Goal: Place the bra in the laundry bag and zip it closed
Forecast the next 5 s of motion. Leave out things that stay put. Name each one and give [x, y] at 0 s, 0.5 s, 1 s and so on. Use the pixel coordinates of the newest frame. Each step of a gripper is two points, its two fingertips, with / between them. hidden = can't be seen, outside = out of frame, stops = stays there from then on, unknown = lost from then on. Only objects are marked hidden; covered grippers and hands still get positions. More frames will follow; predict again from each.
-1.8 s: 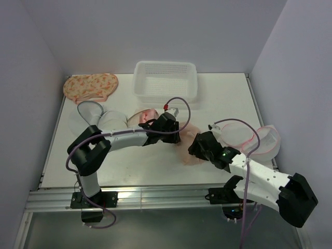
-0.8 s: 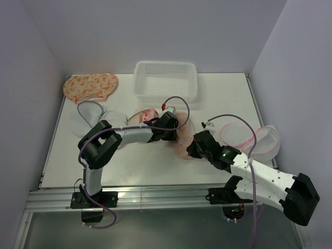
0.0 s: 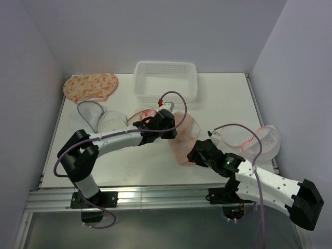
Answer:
beige bra: [184, 139] [185, 141] [187, 142] [188, 143] [188, 143] [188, 143] [189, 142] [190, 144] [188, 148] [184, 150] [181, 149]
robot's left gripper: [173, 133]/[176, 134] [183, 135]/[183, 135] [182, 141]/[182, 141] [182, 140]/[182, 140] [183, 141]/[183, 141] [183, 141]/[183, 141] [184, 141]/[184, 141] [186, 145]/[186, 145] [190, 157]/[191, 157] [177, 146]/[182, 145] [157, 144]/[163, 143]
robot's right gripper: [188, 156]/[196, 158] [189, 162]/[197, 166] [189, 165]/[193, 168] [197, 159]/[197, 159] [197, 157]/[201, 160] [195, 162]/[201, 166] [196, 163]/[196, 163] [199, 148]/[199, 148] [201, 142]/[201, 142] [198, 140]/[198, 140] [181, 139]/[181, 139]

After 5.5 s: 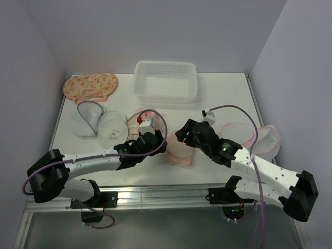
beige bra: [180, 148] [180, 148] [180, 149] [180, 149] [180, 146] [181, 142] [181, 140] [182, 139] [182, 139] [177, 137] [164, 130]
round beige-rimmed mesh laundry bag: [131, 129] [131, 129] [131, 129] [131, 129] [131, 129] [131, 129] [131, 129] [131, 129] [134, 126] [136, 126] [138, 128]
robot's left gripper: [158, 143]/[167, 142] [165, 143]/[173, 143] [167, 147]/[173, 147] [169, 148]/[174, 148] [149, 131]/[155, 129] [104, 143]/[110, 138] [101, 146]/[105, 140] [98, 145]/[103, 139] [101, 142]/[101, 142] [116, 131]/[116, 131] [117, 131]/[117, 131]
robot's right gripper: [177, 133]/[186, 136] [186, 142]/[197, 147] [183, 147]/[194, 153] [184, 149]/[185, 150] [186, 145]/[186, 145] [187, 141]/[187, 141] [188, 140]/[188, 140] [188, 139]/[188, 139] [188, 140]/[188, 140] [189, 136]/[189, 136] [172, 114]/[172, 114]

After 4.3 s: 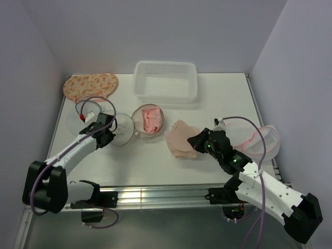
beige bra: [182, 139] [169, 132] [155, 125] [149, 123] [147, 124] [144, 125] [140, 127] [141, 134] [138, 138] [138, 137] [153, 134]
round beige-rimmed mesh laundry bag: [136, 125] [137, 127] [139, 129] [138, 130] [136, 129] [134, 128] [133, 127] [133, 133] [131, 137] [132, 132] [143, 129]
robot's left gripper: [108, 139]/[108, 139] [118, 130]/[118, 130] [114, 133]/[114, 133] [111, 133]/[111, 133] [110, 125]/[110, 125] [113, 118]/[113, 118] [115, 114]/[115, 114] [118, 113]/[118, 113] [120, 113]/[120, 113] [120, 108]/[120, 108] [118, 118]/[118, 118]
robot's right gripper: [189, 139]/[189, 139] [182, 120]/[182, 120] [158, 116]/[158, 116] [158, 119]/[158, 119] [156, 122]/[156, 122] [148, 127]/[148, 127] [145, 128]/[145, 128] [140, 133]/[140, 133] [134, 141]/[134, 141] [139, 137]/[139, 137] [160, 131]/[160, 131]

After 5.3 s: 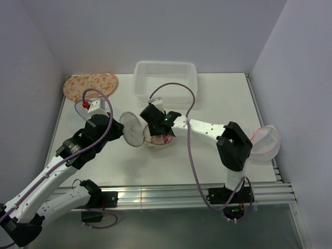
beige bra: [157, 134] [156, 132] [155, 131] [157, 129] [151, 129] [152, 137] hidden hidden hidden hidden hidden
robot's left gripper: [123, 125]/[123, 125] [122, 125]/[122, 125] [123, 124]/[123, 124] [122, 123]/[122, 123] [118, 110]/[118, 110] [146, 119]/[146, 119] [151, 118]/[159, 119] [142, 119]/[151, 120] [134, 118]/[143, 117] [134, 126]/[136, 126] [135, 141]/[135, 141]
robot's right gripper: [154, 130]/[162, 128] [178, 123]/[186, 124] [171, 130]/[178, 131] [173, 130]/[173, 130] [168, 118]/[168, 118] [168, 126]/[168, 126] [171, 126]/[174, 126] [178, 124]/[184, 125] [163, 130]/[172, 130] [163, 129]/[163, 129] [164, 125]/[164, 125]

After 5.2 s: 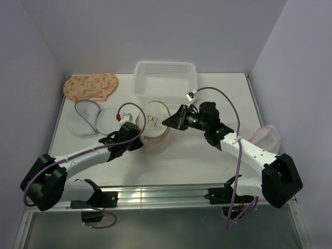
round beige-rimmed mesh laundry bag: [154, 128] [158, 129] [159, 132] stops
robot's left gripper: [142, 142]/[142, 142] [153, 147]/[153, 147] [142, 140]/[142, 140] [135, 137]/[138, 136] [136, 146]/[138, 145] [138, 141]/[141, 141] [139, 142]/[143, 142] [142, 141]/[144, 141] [145, 140]/[145, 140] [149, 145]/[149, 145] [150, 148]/[150, 148]
robot's right gripper: [163, 122]/[163, 122] [165, 127]/[165, 127] [169, 129]/[176, 132] [164, 133]/[172, 136] [156, 142]/[163, 147] [155, 142]/[162, 147] [155, 142]/[162, 147] [155, 141]/[162, 146] [152, 147]/[159, 152] [154, 146]/[160, 153] [161, 142]/[162, 143]

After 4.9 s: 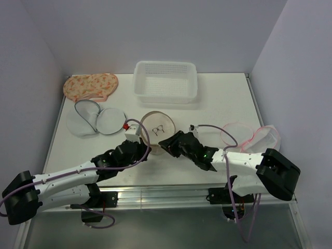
robot's left gripper: [151, 148]/[151, 148] [150, 147]/[150, 147] [146, 145]/[146, 145] [155, 148]/[155, 148] [167, 146]/[167, 146] [166, 147]/[166, 147] [151, 142]/[151, 142] [159, 146]/[159, 146] [173, 143]/[173, 143] [173, 144]/[173, 144] [154, 142]/[154, 142]
robot's right gripper: [160, 142]/[162, 145] [168, 132]/[168, 132] [169, 125]/[169, 125] [165, 122]/[173, 125] [166, 139]/[173, 142] [171, 133]/[172, 133] [168, 114]/[169, 114] [167, 111]/[175, 113] [174, 132]/[182, 135] [173, 133]/[175, 133] [168, 113]/[169, 113]

